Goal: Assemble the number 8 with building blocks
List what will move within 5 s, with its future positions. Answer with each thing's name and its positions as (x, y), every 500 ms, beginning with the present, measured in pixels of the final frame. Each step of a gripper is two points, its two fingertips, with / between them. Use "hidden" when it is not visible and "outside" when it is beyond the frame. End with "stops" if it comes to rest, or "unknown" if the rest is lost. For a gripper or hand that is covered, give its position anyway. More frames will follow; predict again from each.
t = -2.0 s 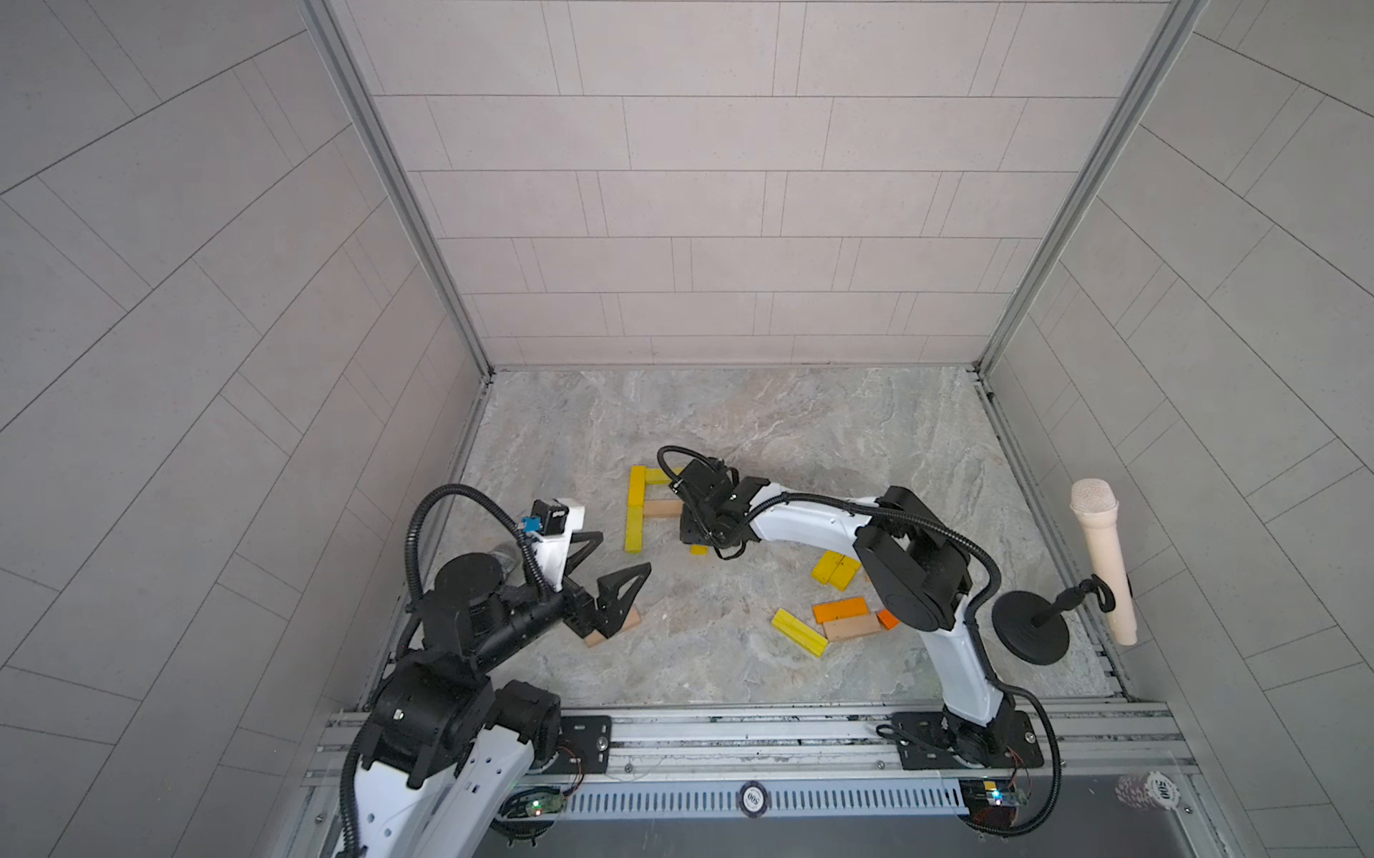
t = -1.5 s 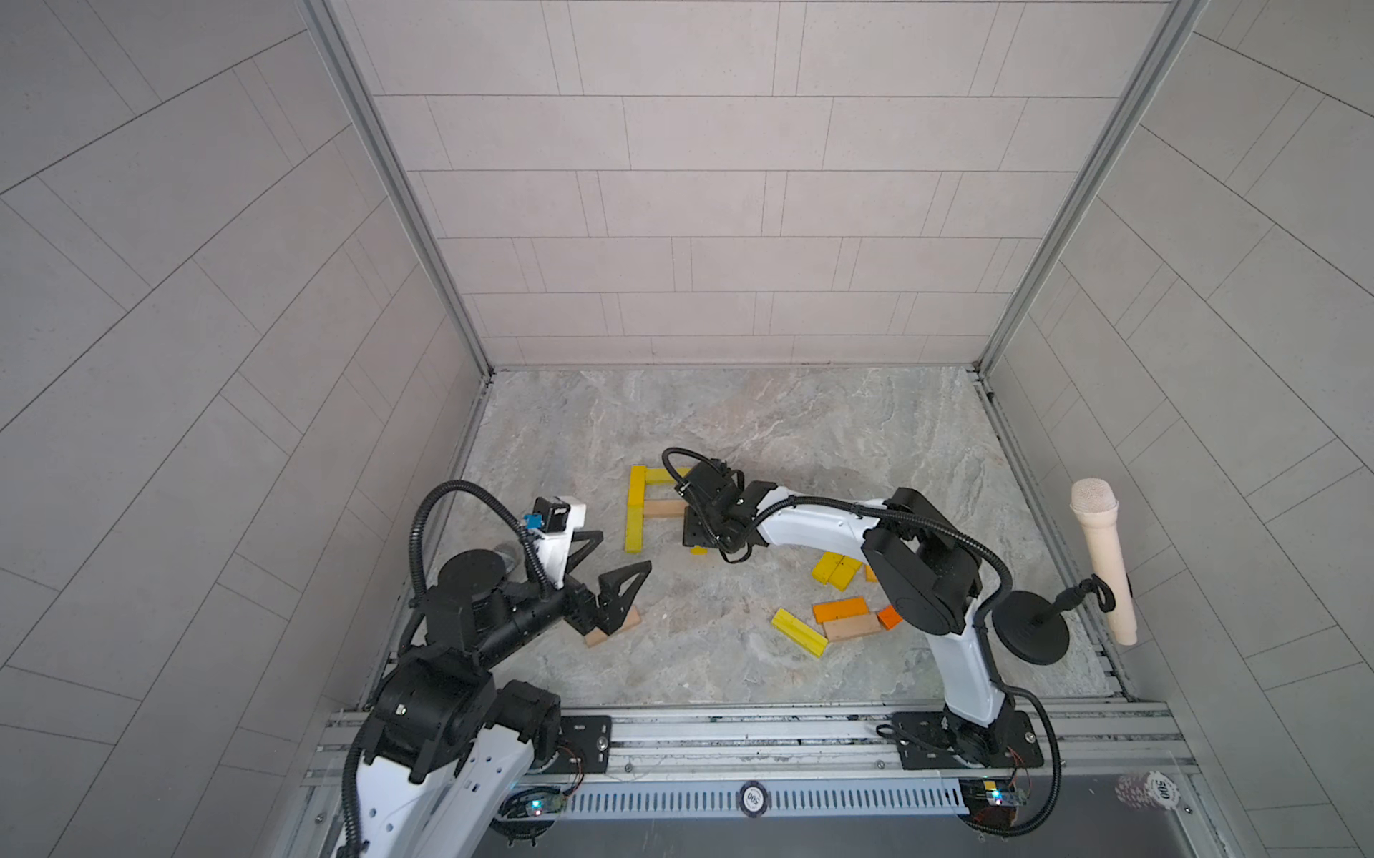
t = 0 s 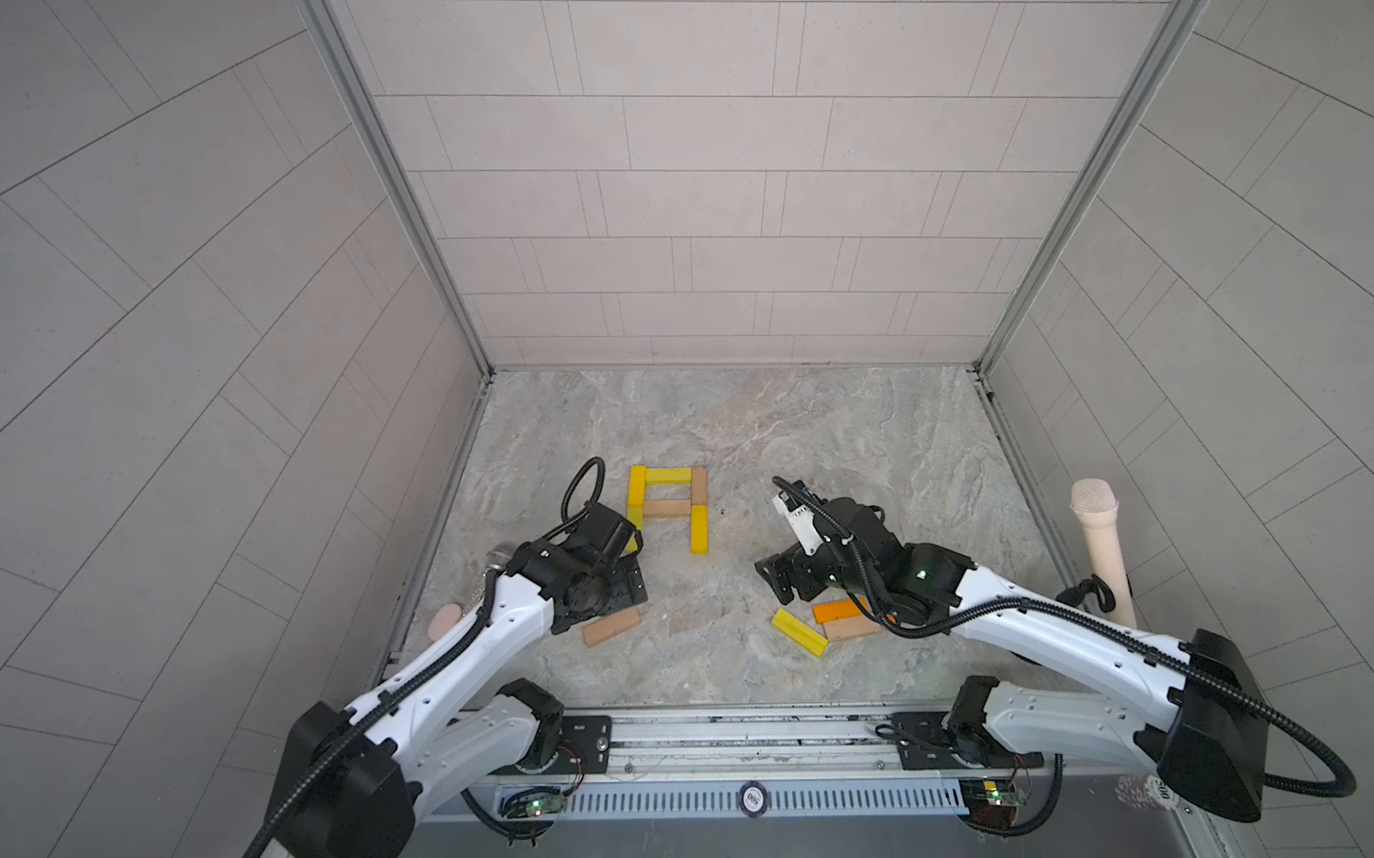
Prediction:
natural wood block: (612, 626) hidden hidden (646, 607) stops
left gripper: (642, 598)/(631, 562) (651, 610)/(641, 575) (659, 622)/(650, 588) (679, 579)/(679, 539) (668, 580)/(684, 546) (653, 593)/(680, 565) (653, 607)/(663, 581) (653, 618)/(650, 595) (653, 622)/(650, 598) (653, 618)/(650, 594) (658, 603)/(656, 580)
right gripper: (756, 564)/(781, 603) (760, 563)/(785, 602) (764, 562)/(788, 601) (771, 560)/(797, 599) (784, 567)/(813, 610) (794, 575)/(827, 623) stops

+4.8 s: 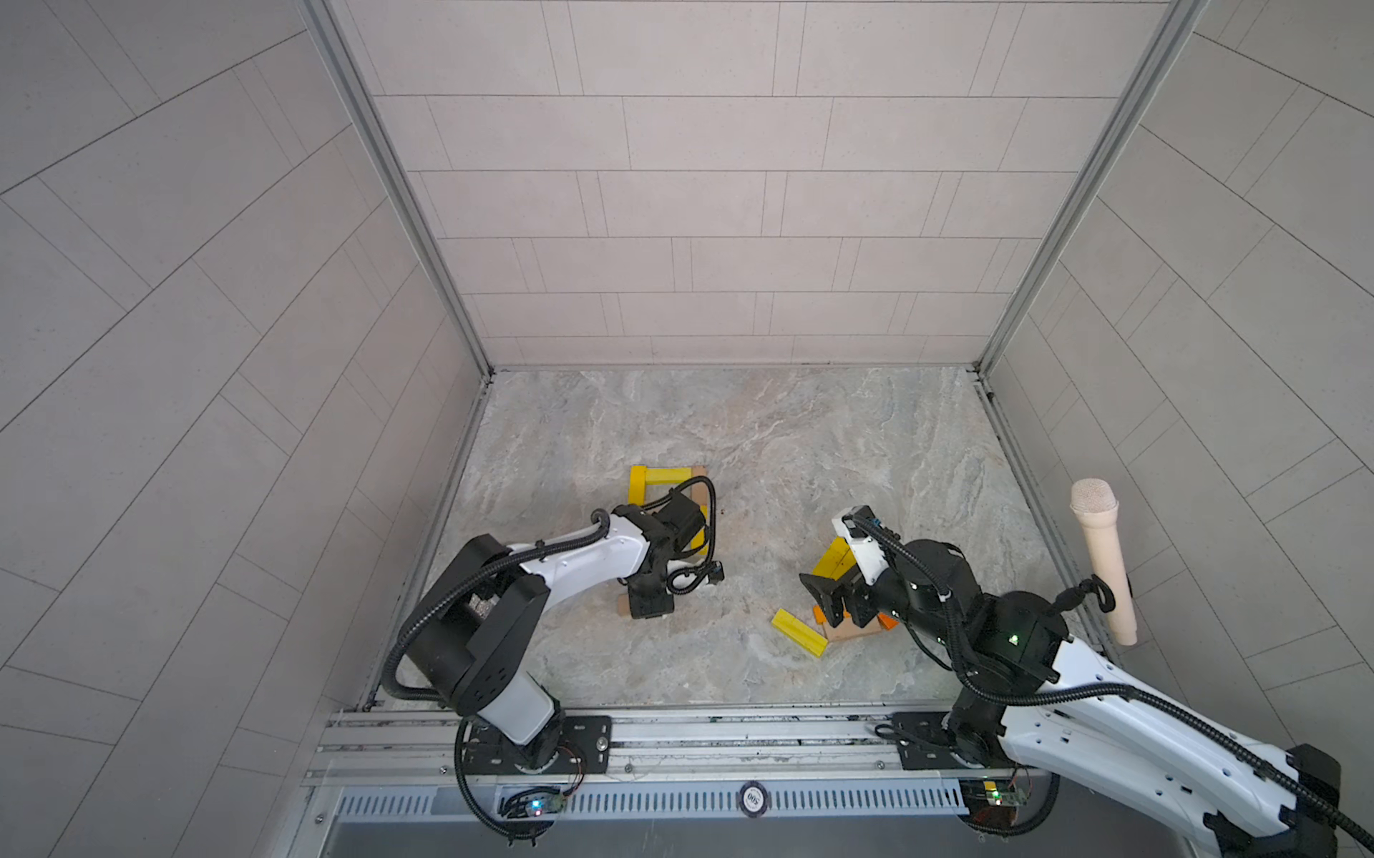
natural wood block: (646, 603) hidden hidden hidden hidden (668, 545) stops
left gripper: (653, 616)/(650, 592) (665, 585)/(664, 563) (670, 568)/(670, 546) (668, 561)/(668, 540) (671, 558)/(671, 537) (672, 556)/(672, 535) (673, 553)/(673, 533) (675, 550)/(675, 530) (679, 547)/(677, 524) (675, 543)/(672, 517) (661, 537)/(656, 506)
right gripper: (801, 575)/(835, 626) (802, 575)/(835, 626) (803, 575)/(837, 626) (803, 575)/(837, 626) (805, 577)/(837, 628) (805, 577)/(837, 628) (805, 577)/(837, 628) (805, 576)/(837, 628) (804, 574)/(836, 625) (788, 567)/(817, 615) (750, 553)/(772, 593)

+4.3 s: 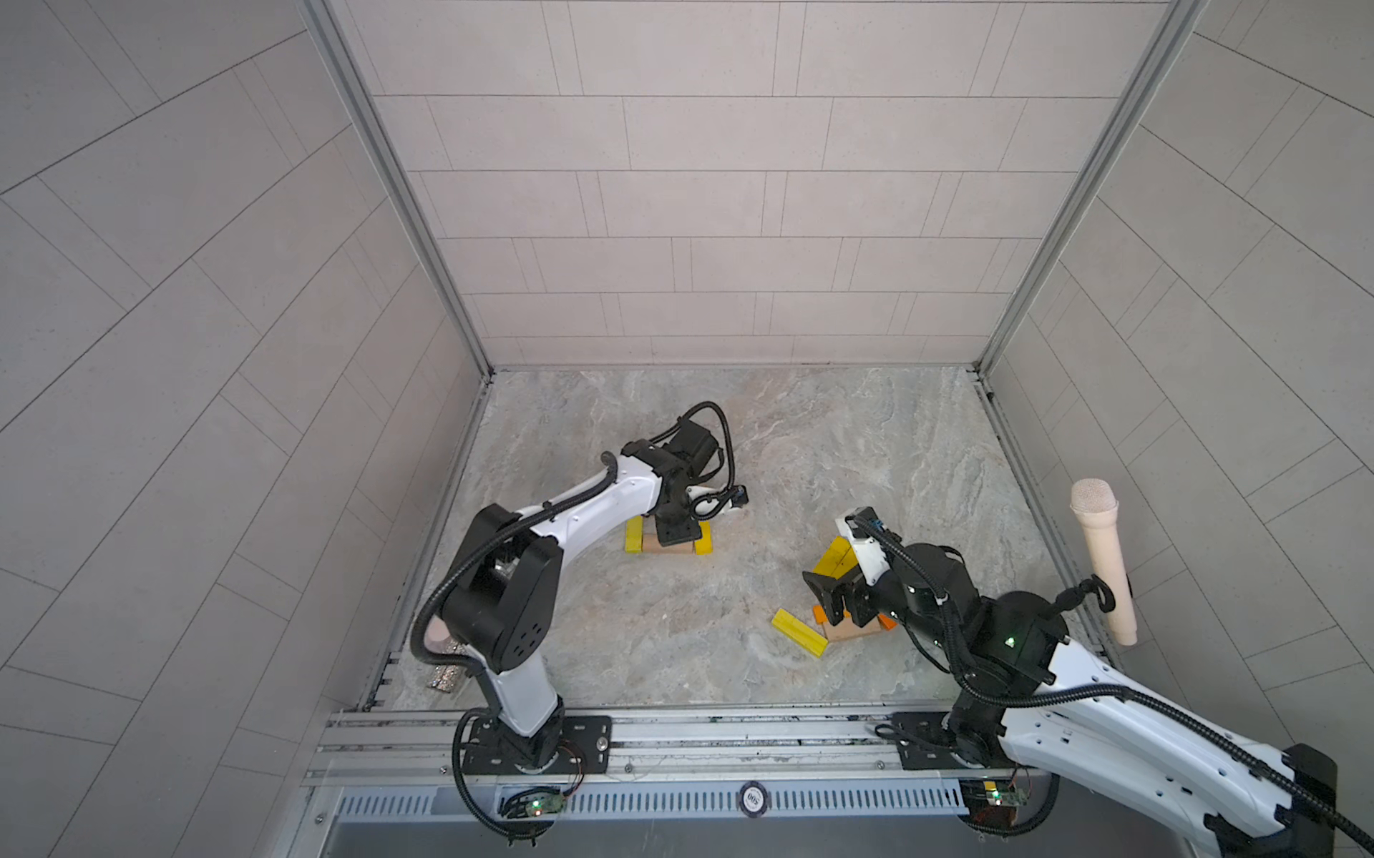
left gripper: (681, 545)/(678, 521) (667, 539)/(662, 511) (653, 534)/(646, 500) (655, 531)/(647, 498) (657, 528)/(648, 495) (659, 528)/(648, 495) (655, 530)/(646, 495) (676, 491)/(683, 461) (726, 455)/(745, 427) stops
right gripper: (803, 573)/(835, 624) (765, 559)/(790, 602) (728, 545)/(745, 579) (701, 543)/(716, 574) (674, 541)/(687, 568) (672, 541)/(685, 568) (682, 543)/(695, 570) (743, 532)/(749, 566) (835, 541)/(837, 575) (849, 542)/(845, 576) (864, 544)/(853, 577)

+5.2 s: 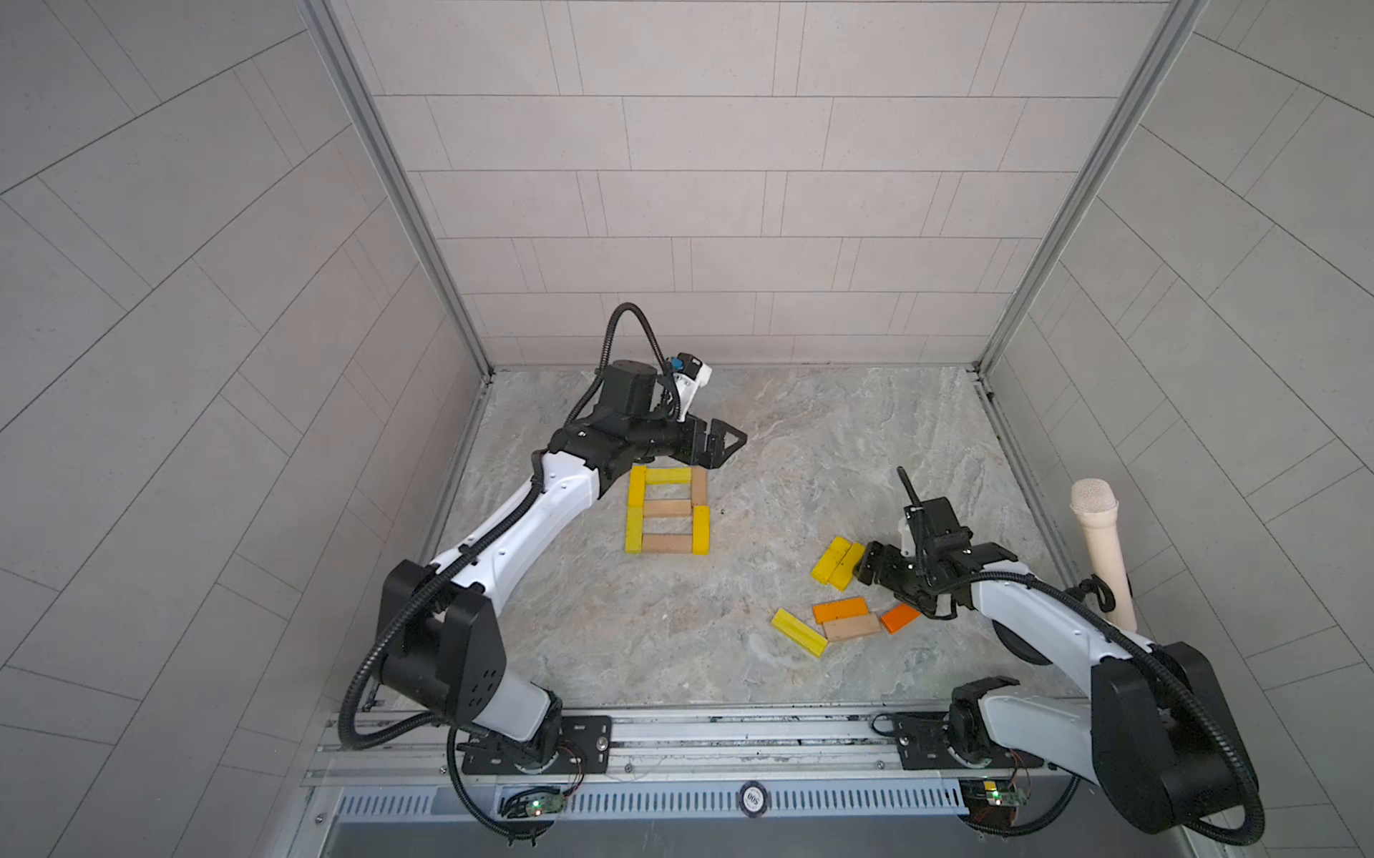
amber block: (876, 562) (876, 562) (878, 558) (885, 554) (879, 544) (869, 532) (859, 519) (829, 510) (794, 502) (765, 496) (760, 498)
left gripper: (721, 463)/(745, 435) (721, 463)/(745, 435) (721, 463)/(745, 435) (721, 463)/(745, 435) (717, 468)/(743, 439) (712, 474)/(741, 444) (707, 479)/(739, 449) (695, 503)/(729, 470) (681, 531)/(718, 495) (670, 553)/(708, 515) (670, 553)/(708, 515)
right gripper: (869, 545)/(857, 577) (872, 534)/(861, 562) (889, 541)/(874, 562) (898, 553)/(876, 553) (891, 546)/(866, 543) (880, 535)/(854, 533) (869, 524)/(842, 523) (840, 515)/(811, 515) (805, 508)/(775, 508) (776, 502)/(746, 502) (773, 504)/(741, 502)

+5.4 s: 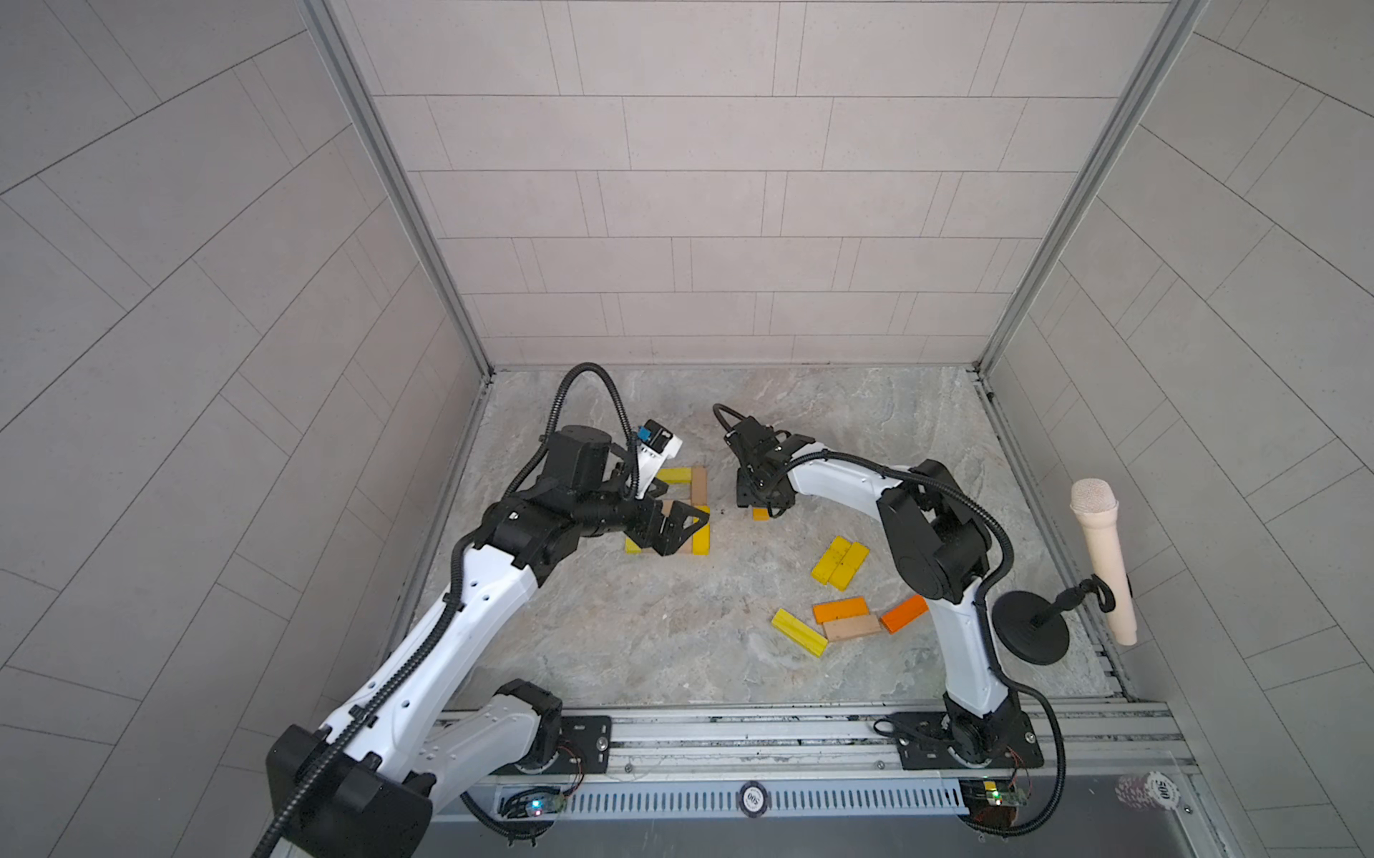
right gripper: (773, 504)/(741, 504) (777, 498)/(734, 498) (781, 506)/(749, 511) (823, 540)/(791, 541) (857, 565)/(826, 563) (865, 576)/(834, 575) (865, 584)/(835, 584) (865, 586)/(835, 585) (867, 587)/(837, 585) (876, 585)/(847, 583) (876, 577)/(848, 576)

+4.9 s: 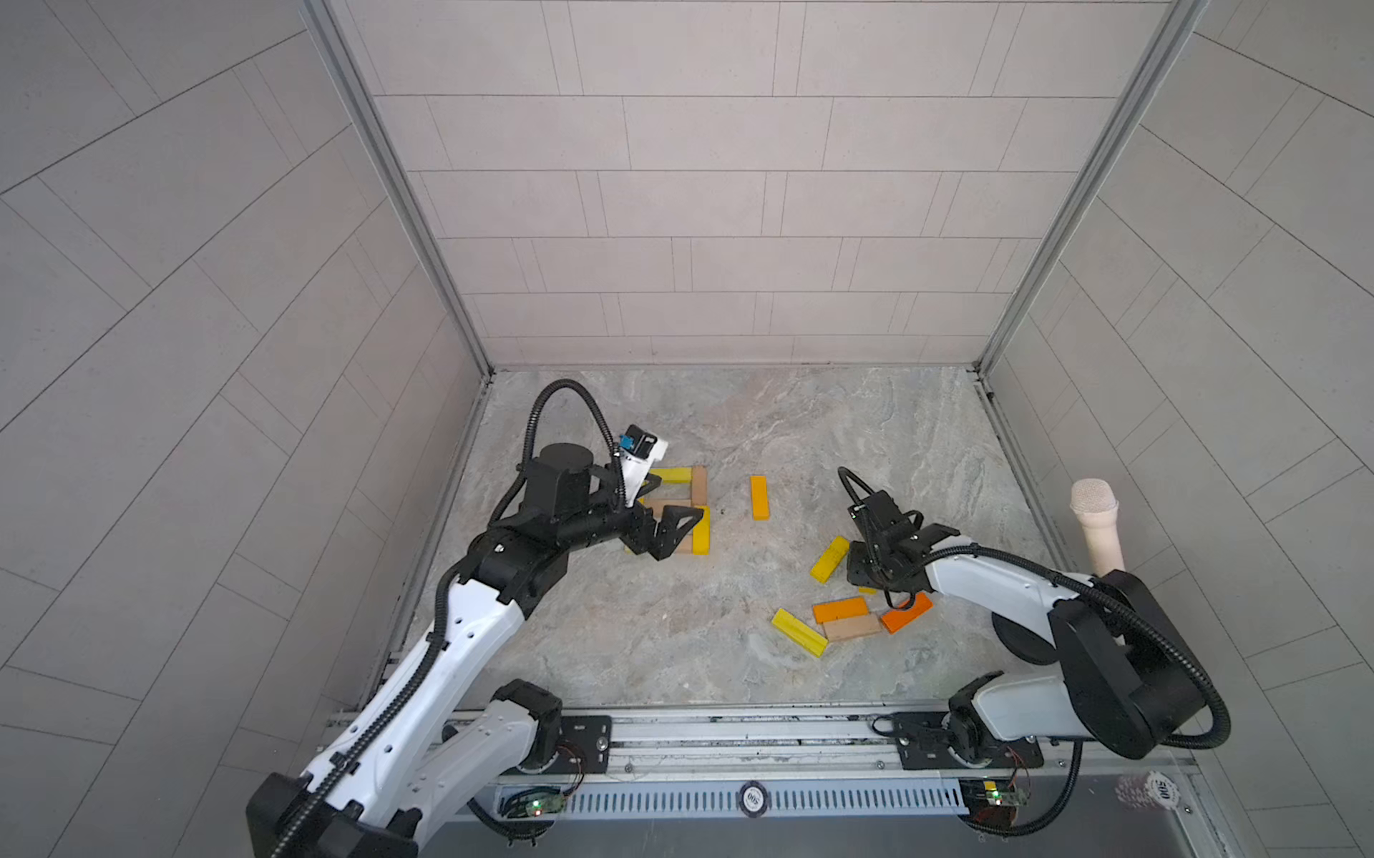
yellow block: (863, 573) (851, 543) (839, 513) (821, 512) (802, 511) (803, 508) (806, 505) (807, 503) (805, 497) (800, 491) (797, 487)
right gripper: (878, 583)/(850, 581) (867, 553)/(839, 554) (857, 523)/(829, 528) (836, 518)/(810, 525) (816, 512)/(792, 522) (814, 503)/(801, 526) (817, 498)/(811, 526) (817, 494)/(813, 521) (811, 484)/(811, 512) (805, 478)/(806, 507) (801, 474)/(803, 504)

